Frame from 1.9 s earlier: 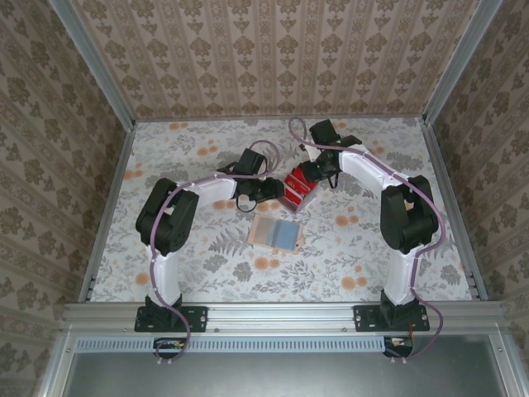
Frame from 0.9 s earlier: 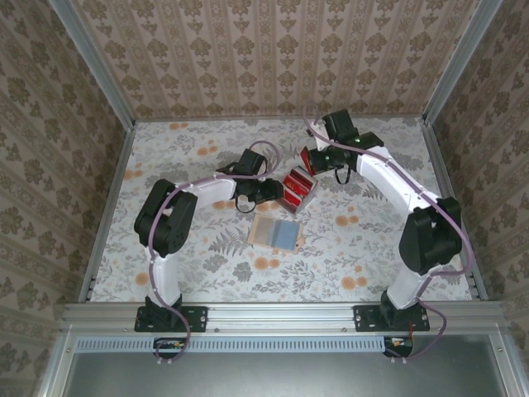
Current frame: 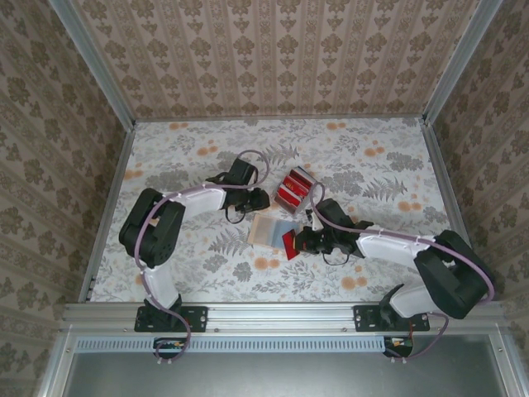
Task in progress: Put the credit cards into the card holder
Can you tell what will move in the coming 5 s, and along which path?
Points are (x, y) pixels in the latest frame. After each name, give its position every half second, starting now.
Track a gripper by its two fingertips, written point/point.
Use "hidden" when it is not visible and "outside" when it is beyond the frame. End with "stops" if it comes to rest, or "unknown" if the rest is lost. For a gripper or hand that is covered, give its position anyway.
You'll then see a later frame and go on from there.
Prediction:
red credit card: (290, 245) (294, 237) (288, 236) (281, 235) (276, 234) (273, 231) (269, 231) (267, 233) stops
robot's left gripper: (258, 206)/(266, 204) (253, 217)/(258, 216) (243, 220)/(248, 219) (247, 231)/(251, 231) (248, 231)/(250, 231) (248, 231)/(249, 231) (249, 231)/(249, 231) (249, 231)/(249, 231) (250, 231)/(250, 231) (250, 232)/(250, 232) (247, 234)/(247, 234)
robot's right gripper: (294, 245)/(295, 245) (298, 238)/(299, 238) (288, 237)/(288, 237) (281, 236)/(282, 236) (279, 236)/(280, 236) (275, 232)/(276, 232) (273, 233)/(273, 233) (263, 235)/(265, 235) (271, 235)/(278, 234) (271, 237)/(274, 237) (278, 229)/(282, 229)

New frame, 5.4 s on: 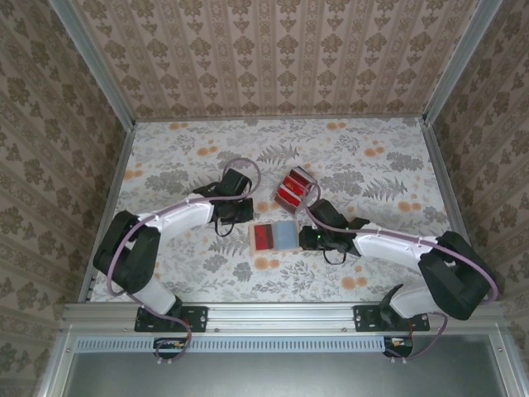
red credit card: (264, 237) (264, 237) (257, 242) (253, 244) (256, 241) (258, 239) (257, 239) (257, 233) (259, 228) stops
open tan card holder with clear sleeves: (274, 236) (274, 236) (266, 239) (254, 238) (250, 234) (250, 233) (249, 233) (249, 229) stops
robot's left gripper: (246, 215)/(246, 215) (254, 215)/(254, 215) (246, 230)/(246, 230) (232, 246)/(232, 246) (220, 254)/(223, 253) (222, 241)/(225, 240) (219, 215)/(221, 214) (218, 216)/(221, 216) (224, 210)/(227, 209) (254, 190)/(258, 189) (267, 191)/(272, 190)
robot's right gripper: (301, 240)/(305, 240) (300, 247)/(304, 247) (292, 241)/(297, 241) (264, 223)/(268, 222) (246, 211)/(250, 210) (272, 217)/(277, 216) (249, 261)/(254, 260) (259, 249)/(263, 248) (274, 219)/(281, 219) (303, 174)/(315, 175) (302, 174)/(315, 173)

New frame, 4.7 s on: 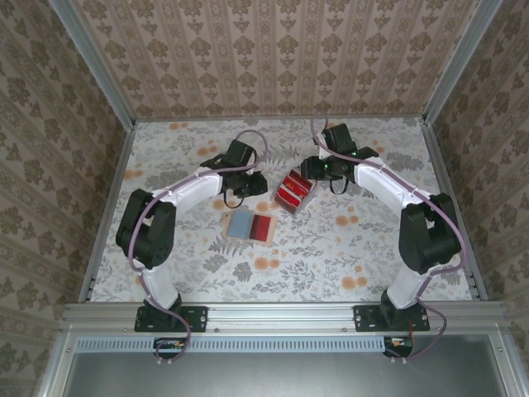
robot's left gripper: (260, 191)/(264, 190) (270, 188)/(275, 187) (270, 190)/(280, 189) (271, 185)/(280, 184) (272, 187)/(281, 186) (272, 187)/(281, 186) (272, 187)/(281, 186) (272, 187)/(281, 186) (273, 187)/(282, 187) (274, 191)/(282, 191) (274, 192)/(283, 192)
robot's right gripper: (304, 172)/(316, 172) (302, 175)/(316, 174) (303, 179)/(318, 177) (302, 181)/(316, 179) (300, 183)/(314, 180) (302, 181)/(316, 179) (303, 175)/(318, 172) (301, 177)/(315, 173) (302, 177)/(316, 173) (306, 175)/(317, 172) (311, 173)/(313, 173)

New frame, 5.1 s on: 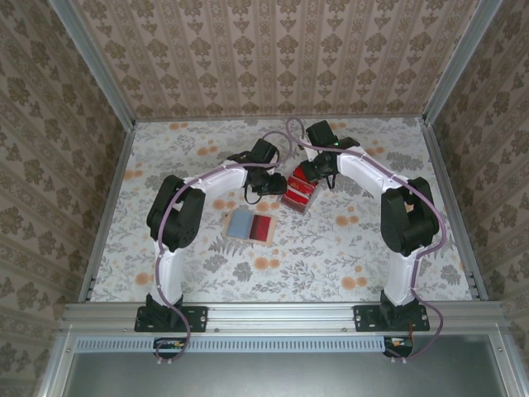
red credit card: (305, 175) (308, 175) (308, 175) (306, 176) (305, 177) (306, 175) (306, 172) (308, 169) (311, 165) (308, 172) (300, 175)
robot's left gripper: (274, 192)/(283, 192) (274, 192)/(283, 192) (275, 192)/(283, 192) (275, 193)/(283, 193) (275, 193)/(284, 193) (275, 193)/(284, 193) (276, 193)/(284, 193) (275, 193)/(284, 193) (271, 193)/(279, 191) (278, 183)/(284, 180) (287, 176)/(292, 173)

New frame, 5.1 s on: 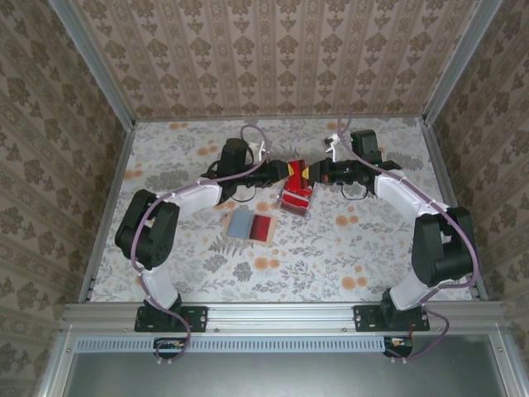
red credit card: (298, 175) (297, 170) (298, 169) (298, 165) stops
robot's left gripper: (287, 175)/(292, 172) (291, 168)/(291, 168) (286, 165)/(289, 163) (287, 161)/(289, 159) (286, 160)/(288, 158) (284, 159)/(286, 158) (285, 161)/(287, 159) (285, 161)/(287, 159) (285, 161)/(287, 159) (287, 161)/(288, 159) (279, 154)/(281, 151)
robot's right gripper: (304, 174)/(304, 175) (304, 171)/(304, 171) (306, 169)/(306, 169) (306, 165)/(307, 165) stops

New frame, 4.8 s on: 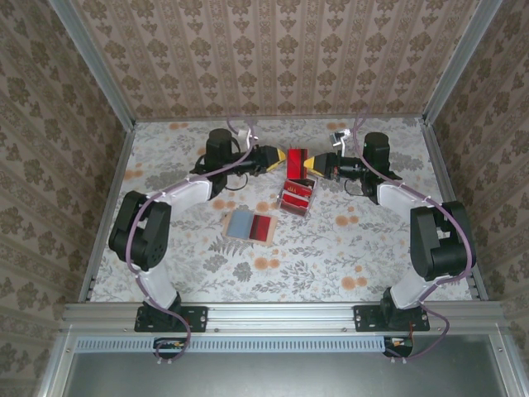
red credit card: (297, 164) (297, 163) (296, 162) (296, 162) (296, 162) (293, 161) (291, 160) (297, 169) (297, 178) (298, 183) (298, 177)
robot's left gripper: (282, 159)/(284, 157) (283, 156)/(284, 153) (285, 156)/(286, 153) (285, 156)/(286, 154) (286, 154)/(286, 154) (286, 152)/(286, 152) (285, 151)/(285, 151) (289, 158)/(289, 158) (283, 163)/(283, 162) (281, 171)/(283, 168) (287, 187)/(290, 185)

